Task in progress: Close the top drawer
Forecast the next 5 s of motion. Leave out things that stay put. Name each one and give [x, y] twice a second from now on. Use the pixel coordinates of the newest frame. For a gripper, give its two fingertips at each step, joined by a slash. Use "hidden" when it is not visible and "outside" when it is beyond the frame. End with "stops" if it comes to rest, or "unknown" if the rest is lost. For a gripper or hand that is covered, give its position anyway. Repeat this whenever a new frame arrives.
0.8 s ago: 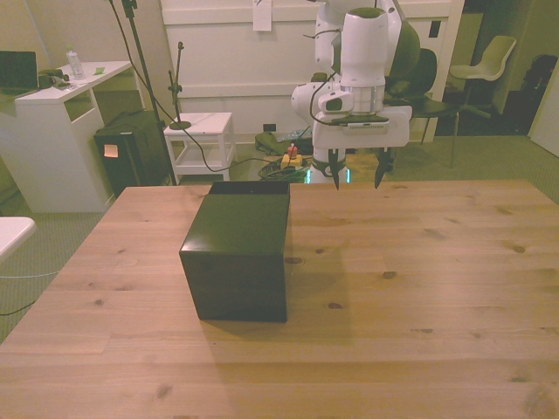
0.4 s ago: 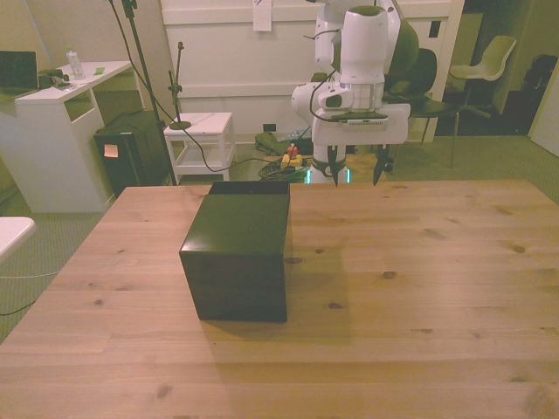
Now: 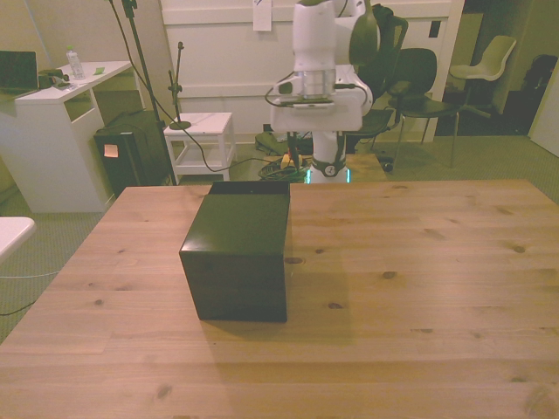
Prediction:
gripper: [306, 168]/[340, 167] [250, 162]/[283, 162] [252, 179]/[287, 180] [250, 182]/[280, 183] [252, 185]/[266, 186] [258, 188]/[259, 188] [252, 190]/[252, 190] [247, 194]/[247, 194] [240, 195]/[240, 195] [239, 197]/[239, 197] [257, 196]/[257, 196]

